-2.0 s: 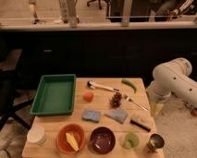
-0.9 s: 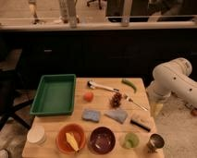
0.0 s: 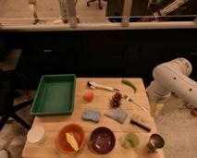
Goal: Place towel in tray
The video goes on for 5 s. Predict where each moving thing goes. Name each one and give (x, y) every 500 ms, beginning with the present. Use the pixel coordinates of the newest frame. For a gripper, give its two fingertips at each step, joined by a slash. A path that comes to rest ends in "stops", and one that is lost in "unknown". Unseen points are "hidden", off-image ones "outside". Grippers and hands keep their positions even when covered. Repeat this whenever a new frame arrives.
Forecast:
robot's right gripper: (152, 115)/(146, 93) (147, 113)/(146, 91) (132, 111)/(140, 92) (125, 113)/(131, 94) (125, 113)/(131, 94) (122, 118)/(128, 99) (120, 121)/(126, 102) (119, 124)/(124, 106) (118, 125)/(122, 107) (119, 121)/(121, 112) (120, 117)/(121, 115)

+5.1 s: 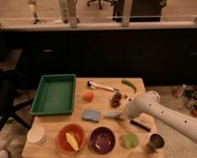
gray folded towel: (115, 115) (113, 109) (103, 102) (102, 101) (100, 100) (94, 93) (86, 91) (77, 93) (71, 96) (65, 99) (63, 99)
robot's right gripper: (121, 116)/(121, 115) (117, 110)/(118, 108) (108, 103)/(108, 102) (107, 102)/(108, 101) (106, 101)/(106, 100) (99, 91)/(99, 90) (92, 89)/(92, 88) (83, 90)/(82, 89) (74, 91)/(74, 90) (70, 95)/(70, 94) (68, 96)/(68, 95)

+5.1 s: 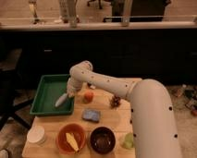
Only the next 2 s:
gray folded towel: (62, 99) (62, 99) (59, 100) (56, 100) (56, 101)
robot's right gripper: (68, 96)/(68, 95) (68, 96)/(68, 95) (64, 96)/(63, 95) (62, 96)/(62, 95) (63, 99)/(60, 94)

